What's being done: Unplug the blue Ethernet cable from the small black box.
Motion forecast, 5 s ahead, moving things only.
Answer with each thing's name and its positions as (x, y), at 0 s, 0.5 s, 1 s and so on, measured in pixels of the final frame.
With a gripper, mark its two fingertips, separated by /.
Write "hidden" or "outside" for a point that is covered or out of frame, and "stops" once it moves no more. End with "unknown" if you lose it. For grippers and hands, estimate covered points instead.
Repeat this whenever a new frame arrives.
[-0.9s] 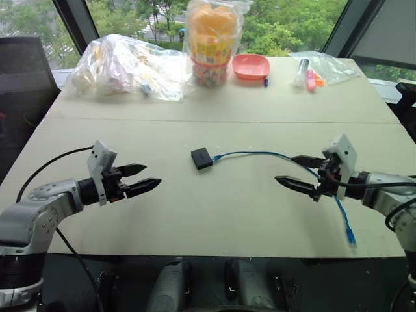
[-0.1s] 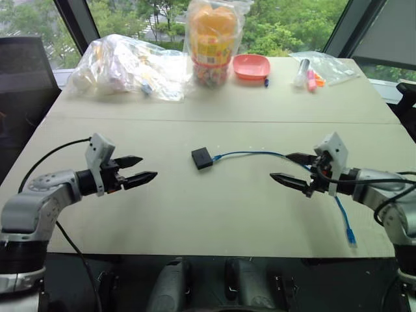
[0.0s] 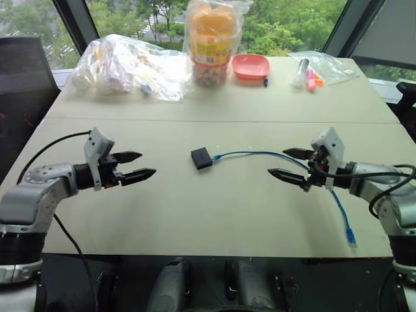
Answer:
small black box: (202, 159) (198, 159) (195, 155) (199, 138) (204, 121) (205, 112) (203, 111) (203, 113) (203, 114) (203, 117) (203, 119)
blue Ethernet cable: (299, 165) (294, 164) (290, 163) (293, 161) (296, 159) (297, 161) (296, 157) (298, 154) (299, 152) (300, 150) (301, 148)
left gripper: (142, 155)/(157, 170) (135, 165)/(146, 182) (135, 163)/(144, 180) (162, 143)/(168, 155) (189, 123)/(191, 130) (205, 111)/(205, 115) (204, 112)/(204, 115) (205, 113)/(204, 117) (205, 114)/(205, 118) (205, 116)/(205, 120) (205, 118)/(205, 122)
right gripper: (282, 151)/(267, 170) (240, 150)/(232, 168) (213, 150)/(210, 161) (218, 136)/(216, 145) (223, 123)/(222, 129) (247, 115)/(237, 129) (231, 126)/(228, 129) (221, 124)/(220, 121) stops

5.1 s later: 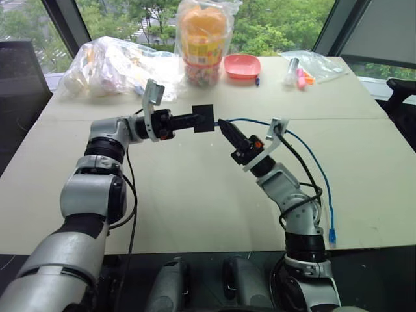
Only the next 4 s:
small black box: (203, 118) (204, 117) (205, 115) (205, 114) (203, 114) (181, 114) (193, 125) (191, 128) (189, 131)
blue Ethernet cable: (305, 145) (301, 149) (297, 153) (296, 154) (298, 148) (340, 151) (356, 112) (347, 131) (343, 151)
left gripper: (205, 118)/(205, 122) (206, 117)/(206, 120) (207, 115)/(206, 118) (207, 114)/(206, 118) (206, 114)/(205, 117) (183, 114)/(183, 118) (194, 123)/(196, 129) (191, 126)/(194, 131) (188, 129)/(194, 135)
right gripper: (219, 123)/(218, 119) (218, 122)/(217, 118) (217, 121)/(216, 117) (217, 120)/(215, 117) (218, 118)/(217, 114) (261, 116)/(260, 113) (261, 81)/(259, 83) (258, 109)/(249, 114) (257, 138)/(240, 145)

